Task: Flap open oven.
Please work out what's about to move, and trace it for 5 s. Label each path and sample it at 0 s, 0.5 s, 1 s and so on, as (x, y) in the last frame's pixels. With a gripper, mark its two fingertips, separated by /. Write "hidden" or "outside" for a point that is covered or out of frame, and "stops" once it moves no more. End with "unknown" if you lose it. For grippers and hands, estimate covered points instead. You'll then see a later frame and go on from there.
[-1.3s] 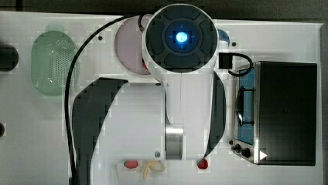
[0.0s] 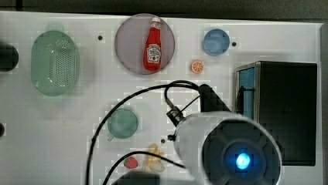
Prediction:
blue oven door with black handle: (246, 106) (246, 106) (246, 106) (246, 106) (246, 106) (246, 106) (244, 106) (236, 105) (226, 105) (220, 104) (217, 104)
gripper: (191, 136)/(184, 127) (218, 130)/(211, 122) (244, 114)/(234, 111) (258, 109)/(248, 108) (261, 113)/(252, 111) (255, 108)/(246, 107) (249, 106)/(240, 106) (235, 104)/(228, 104) (215, 106)/(208, 106) (204, 106)/(198, 107) (201, 107)/(194, 108)

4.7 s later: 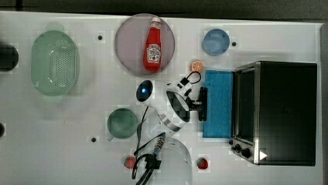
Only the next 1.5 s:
gripper: (201, 108)/(195, 109) (198, 108)/(191, 107) (179, 94)/(172, 90) (190, 77)/(183, 71)

